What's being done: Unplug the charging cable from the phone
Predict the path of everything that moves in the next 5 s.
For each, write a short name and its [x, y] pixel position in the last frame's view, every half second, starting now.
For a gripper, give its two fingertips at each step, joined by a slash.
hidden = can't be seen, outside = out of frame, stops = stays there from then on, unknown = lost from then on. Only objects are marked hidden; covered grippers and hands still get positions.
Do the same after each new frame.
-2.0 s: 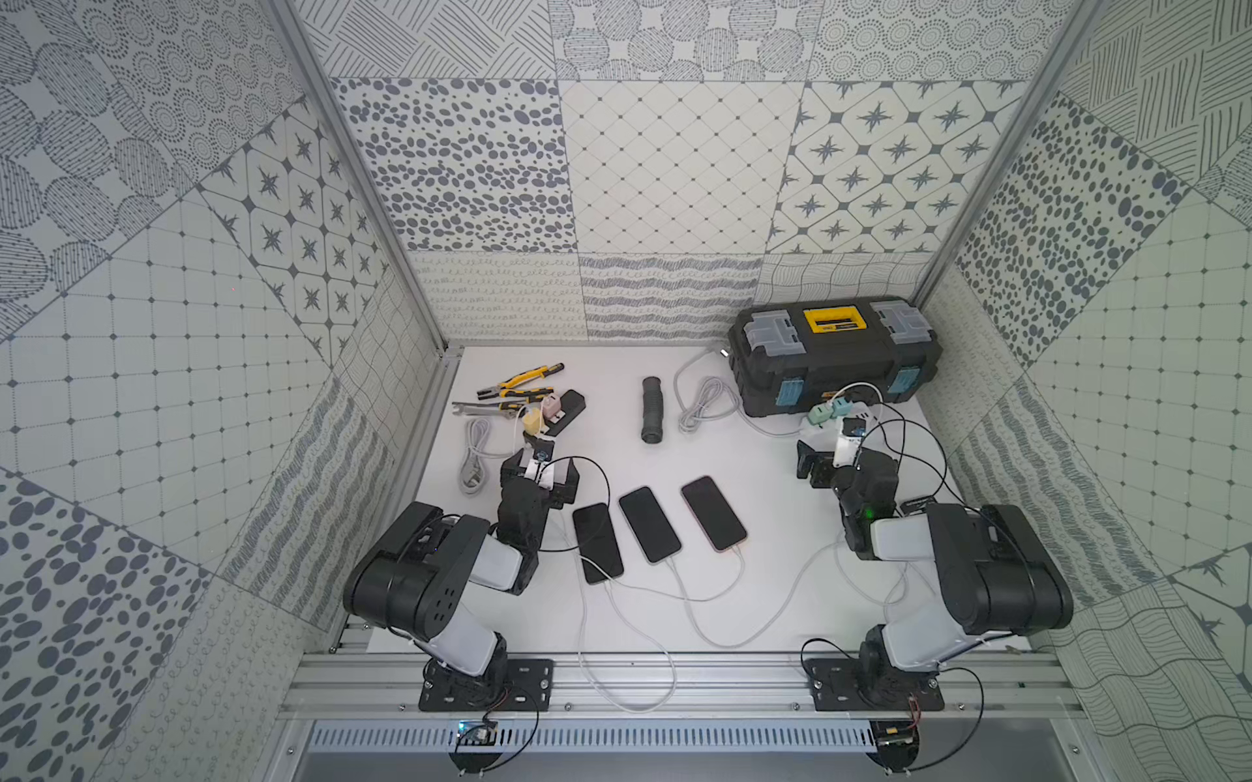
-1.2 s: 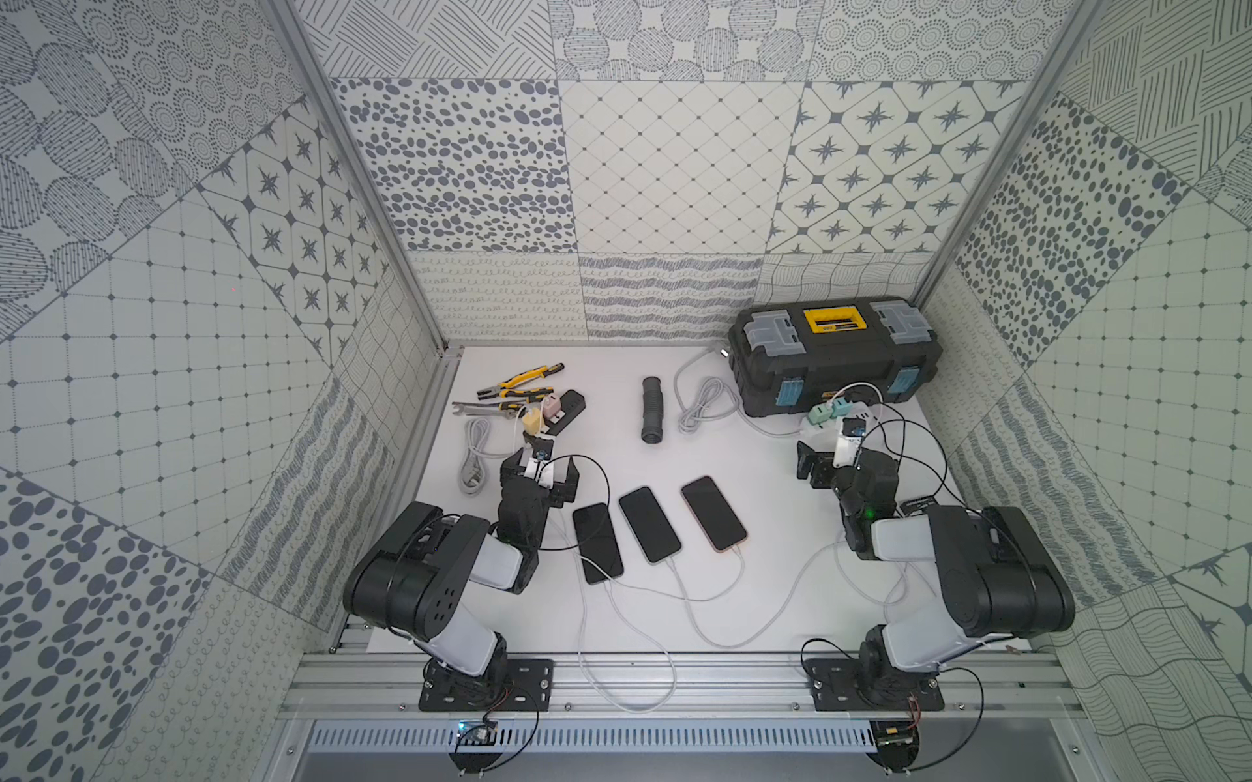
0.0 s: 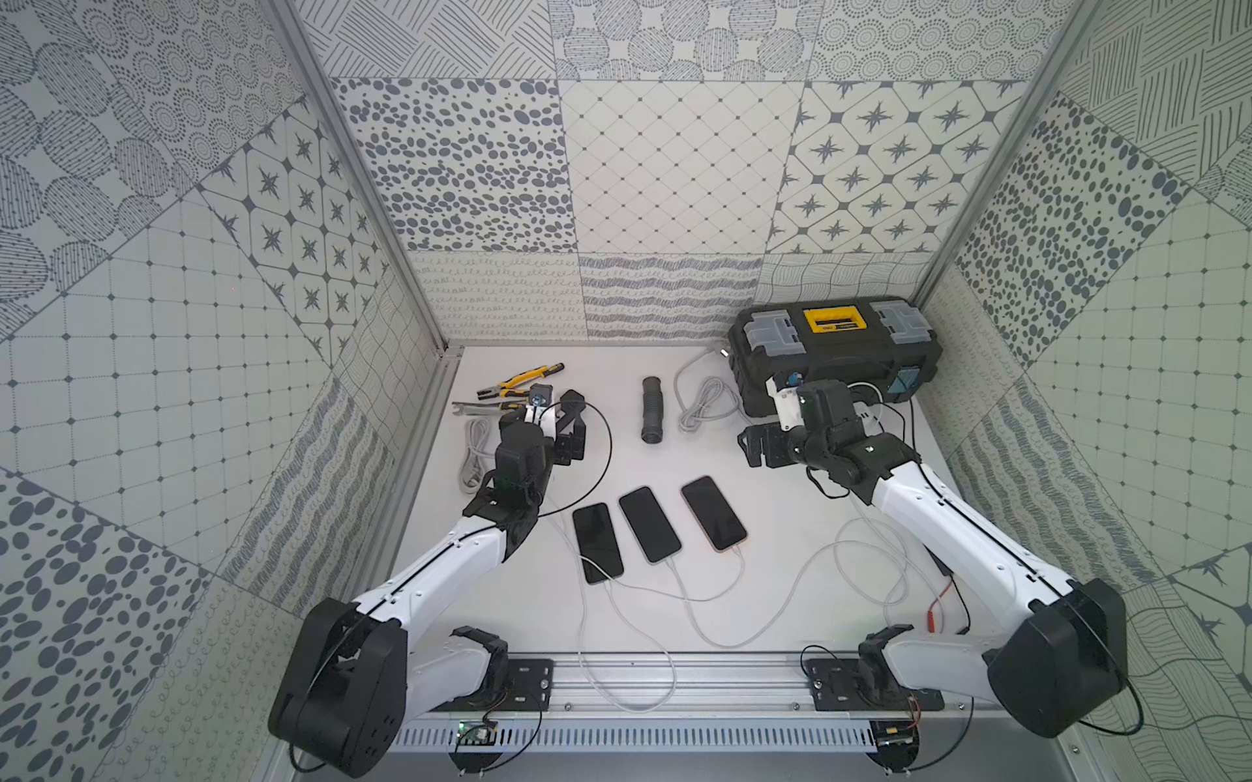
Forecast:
phone in pink case: [714, 512] [714, 512] [714, 512] [714, 512] [714, 512] [714, 512] [711, 510] [706, 492] [692, 471] [687, 460] [681, 466]
robot's left gripper: [524, 410]/[574, 413] [531, 426]/[580, 424] [534, 443]/[582, 441] [534, 445]/[582, 443] [534, 446]/[582, 444] [534, 445]/[582, 443] [533, 444]/[581, 442] [547, 427]/[594, 426] [579, 418]/[620, 423] [613, 414]/[642, 425] [637, 418]/[653, 427]
robot's right gripper: [742, 436]/[786, 428] [720, 487]/[763, 478] [703, 509]/[744, 494] [692, 518]/[732, 501] [692, 523]/[731, 506] [691, 521]/[728, 505] [693, 517]/[725, 504] [688, 497]/[721, 484] [674, 471]/[701, 463] [677, 460]/[689, 453] [679, 470]/[677, 461]

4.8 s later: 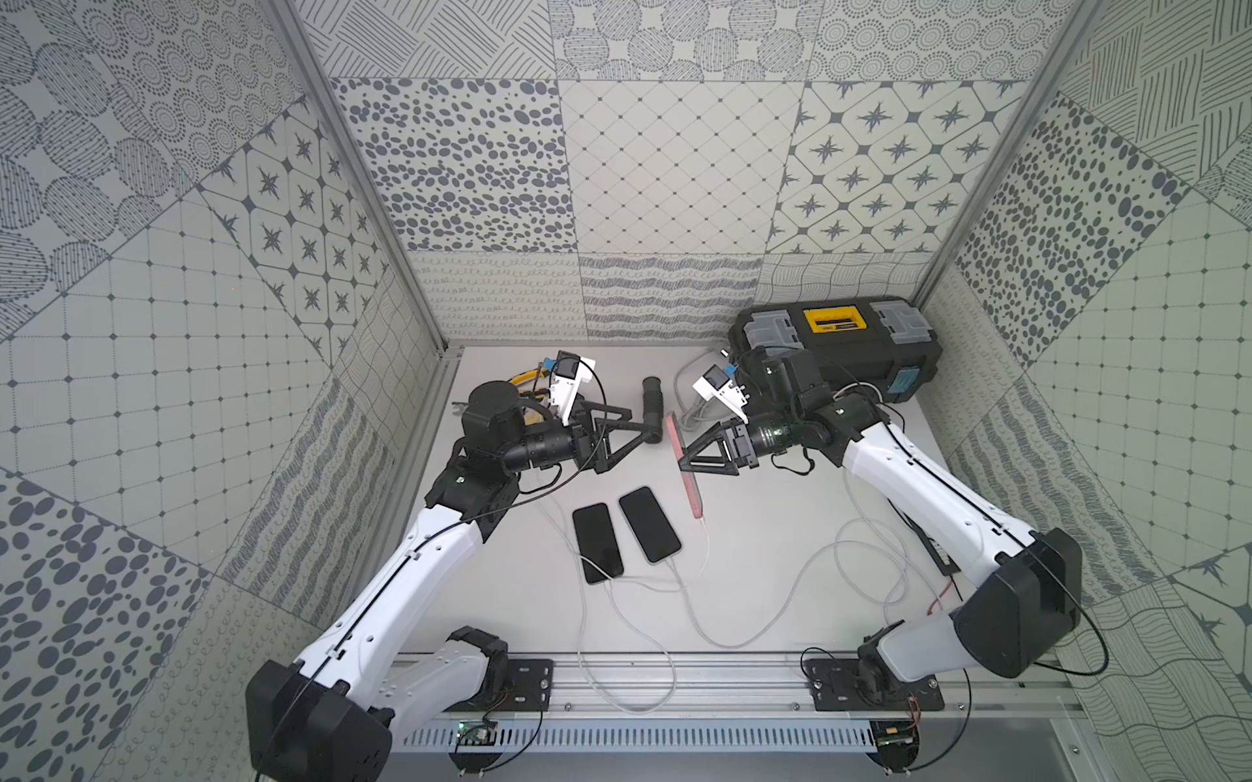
phone in pink case: [685, 465] [675, 467] [673, 469] [671, 471] [668, 474] [665, 476] [662, 477] [661, 477] [659, 456] [656, 428] [654, 419]
robot's left gripper: [629, 414]/[649, 426] [654, 426]/[665, 434] [661, 433]/[665, 445] [663, 433]/[665, 445] [666, 432]/[668, 441] [666, 433]/[669, 441] [667, 435]/[669, 443] [665, 435]/[668, 442] [665, 415]/[666, 427] [657, 385]/[660, 401] [654, 374]/[657, 389]
robot's right gripper: [680, 466]/[682, 459] [674, 468]/[669, 457] [673, 468]/[667, 456] [672, 470]/[666, 458] [670, 478]/[661, 465] [665, 479]/[658, 467] [664, 480]/[656, 469] [663, 480]/[655, 468] [681, 494]/[671, 468] [678, 511]/[672, 489] [669, 514]/[666, 501]

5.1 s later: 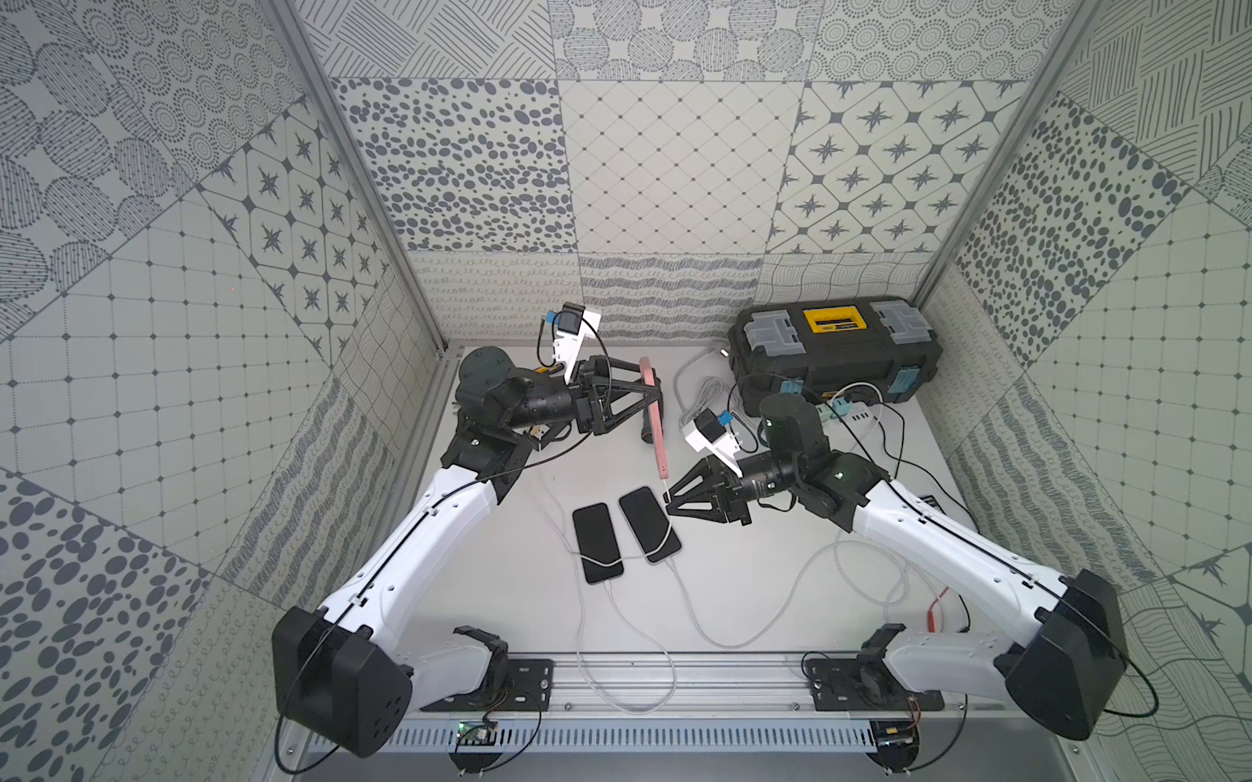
white charging cable of pink phone: [614, 559] [614, 559] [616, 567] [629, 593] [634, 604] stops
robot's right gripper: [667, 511]/[666, 502] [664, 502]/[664, 502] [664, 514]/[664, 514] [667, 524]/[664, 511] [669, 507]/[666, 480] [668, 482]/[660, 448] [658, 467]/[650, 435] [654, 459]/[646, 429] [646, 453]/[637, 425] stops

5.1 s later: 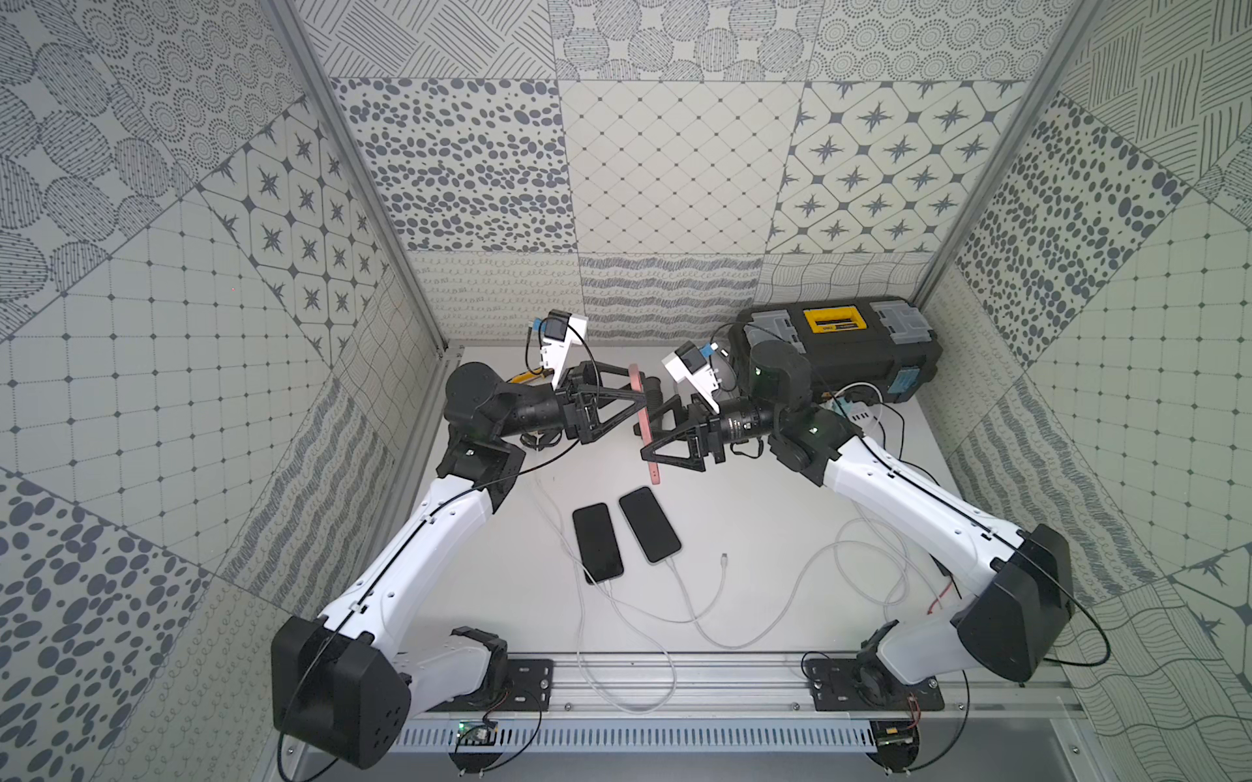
phone in pink case: [646, 424] [657, 427] [687, 439] [711, 461] [723, 487] [724, 497] stops
robot's left gripper: [644, 378]/[645, 394] [617, 375]/[635, 392] [589, 382]/[621, 391] [581, 391]/[616, 395] [577, 394]/[613, 398] [573, 397]/[610, 400] [570, 401]/[608, 404] [567, 401]/[606, 404] [563, 405]/[603, 407] stops
robot's right gripper: [642, 454]/[635, 433] [649, 453]/[651, 435] [669, 460]/[693, 448] [693, 474]/[725, 465] [706, 504]/[739, 497] [707, 513]/[741, 506] [708, 514]/[741, 507] [704, 514]/[745, 505] [674, 503]/[718, 490] [637, 533]/[679, 515] [635, 544]/[676, 524]

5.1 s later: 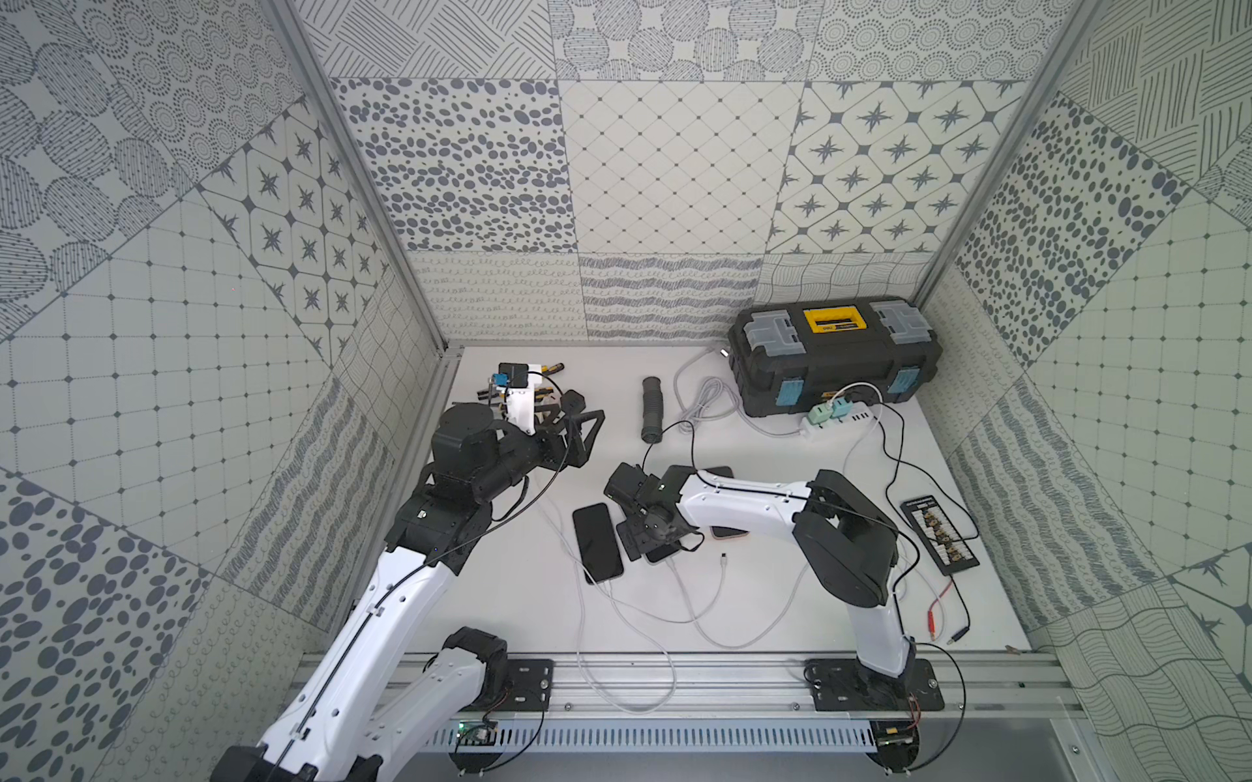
phone in light blue case: [650, 524] [650, 524] [650, 517] [655, 484] [659, 463] [659, 440] [650, 438] stops
white charging cable of blue phone: [794, 586] [794, 586] [795, 584] [798, 574] [797, 566] [794, 551] [786, 536] stops
robot's left gripper: [558, 409]/[600, 411] [557, 408]/[599, 411] [557, 408]/[598, 410] [557, 408]/[599, 411] [565, 410]/[605, 415] [585, 412]/[618, 420] [605, 416]/[631, 423] [618, 418]/[638, 424] [628, 420]/[641, 424] [634, 422]/[645, 426] [639, 424]/[649, 428]
robot's right gripper: [634, 544]/[675, 524] [634, 542]/[666, 526] [636, 540]/[667, 523] [642, 500]/[675, 487] [646, 479]/[676, 470] [652, 457]/[670, 451] [649, 455]/[652, 446] [653, 453]/[648, 444] stops

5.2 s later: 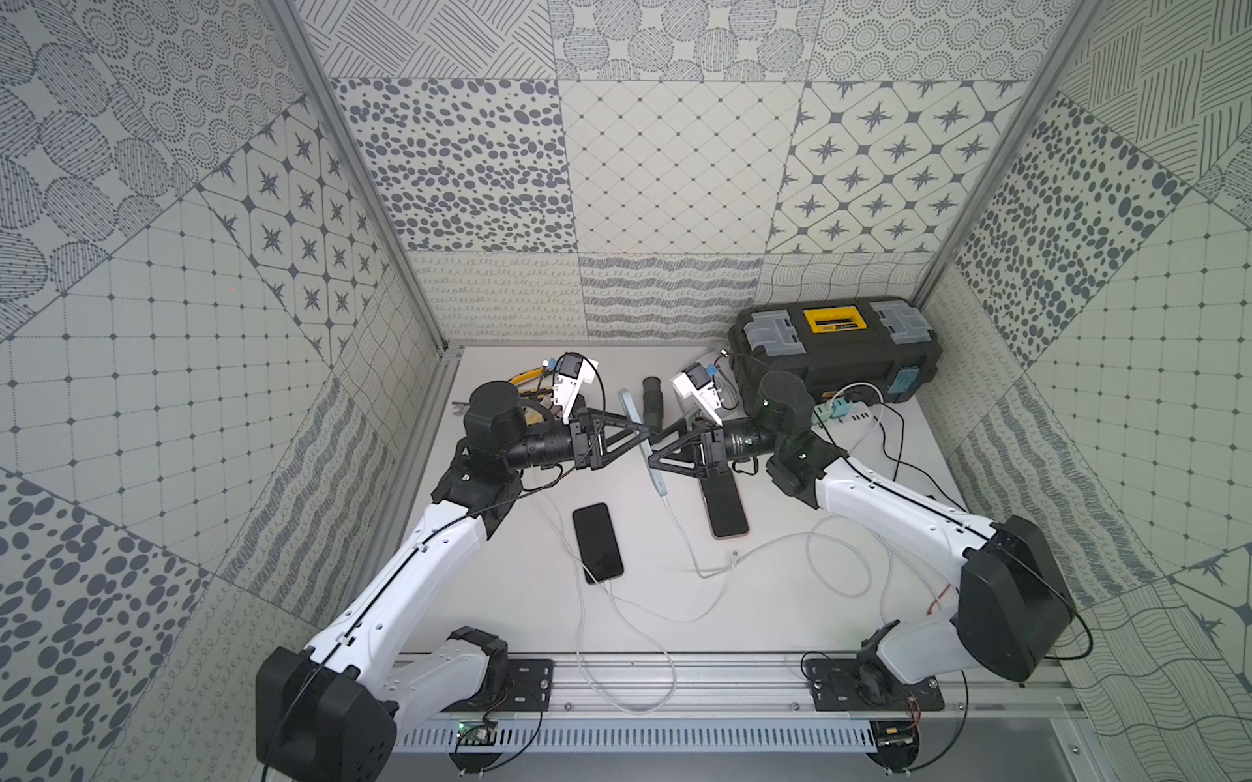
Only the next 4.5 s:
white charging cable of blue phone: [786, 536] [786, 536] [786, 536] [790, 536] [792, 536] [792, 536] [792, 536] [792, 538] [781, 543] [750, 556]
robot's right gripper: [648, 461]/[642, 450] [649, 463]/[642, 450] [657, 473]/[648, 455] [666, 483]/[658, 461] [677, 514]/[667, 492] [676, 514]/[670, 503] [673, 511]/[673, 511] [675, 518]/[675, 518] [675, 519]/[673, 514] [674, 522]/[672, 507]

